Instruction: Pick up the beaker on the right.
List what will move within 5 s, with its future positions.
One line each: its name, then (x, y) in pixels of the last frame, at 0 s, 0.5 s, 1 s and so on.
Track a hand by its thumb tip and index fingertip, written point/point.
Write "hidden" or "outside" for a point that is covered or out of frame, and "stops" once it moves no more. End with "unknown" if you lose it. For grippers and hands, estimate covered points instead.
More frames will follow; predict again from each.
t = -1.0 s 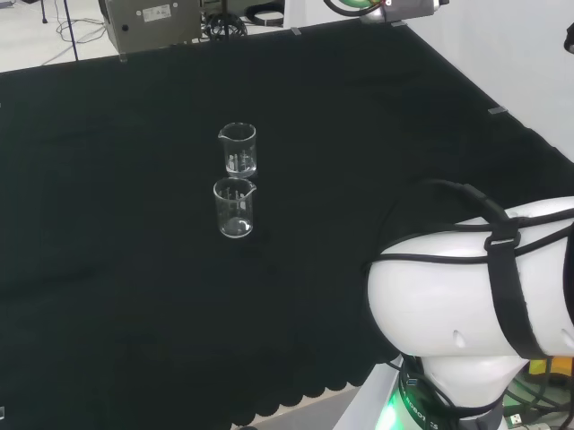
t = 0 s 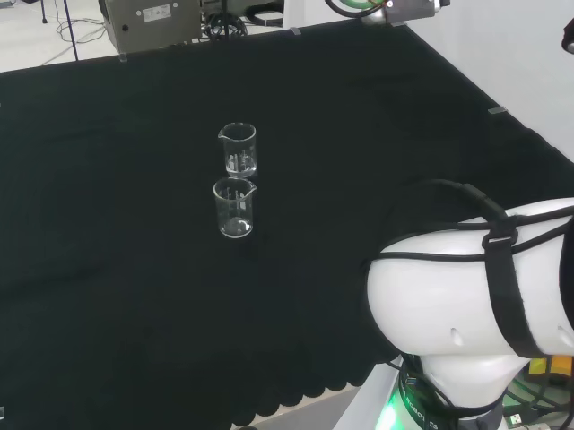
robot hand: outside outside (293, 28)/(309, 0) (280, 66)/(292, 29) (256, 83)/(259, 47) (254, 106)/(254, 75) (260, 118)/(259, 86) (261, 128)/(262, 96) (252, 137)/(253, 104) (242, 145)/(242, 110) (233, 153)/(233, 115)

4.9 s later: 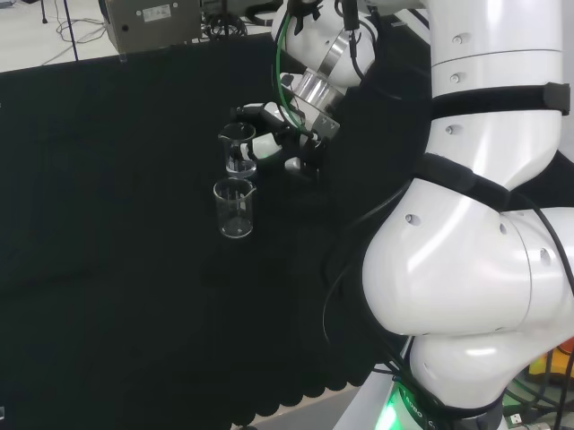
clear glass beaker: (239, 150) (239, 150) (239, 150) (239, 150) (239, 149) (239, 149) (239, 148) (237, 142) (235, 137) (246, 122) (260, 104)
robot hand: (233, 152)/(233, 115) (234, 154)/(234, 115) (234, 155)/(234, 116) (235, 156)/(235, 117) (234, 157)/(233, 119) (234, 158)/(231, 120) (232, 157)/(229, 121) (226, 151)/(229, 117) (221, 145)/(228, 114) (232, 131)/(236, 100) (247, 115)/(247, 84)

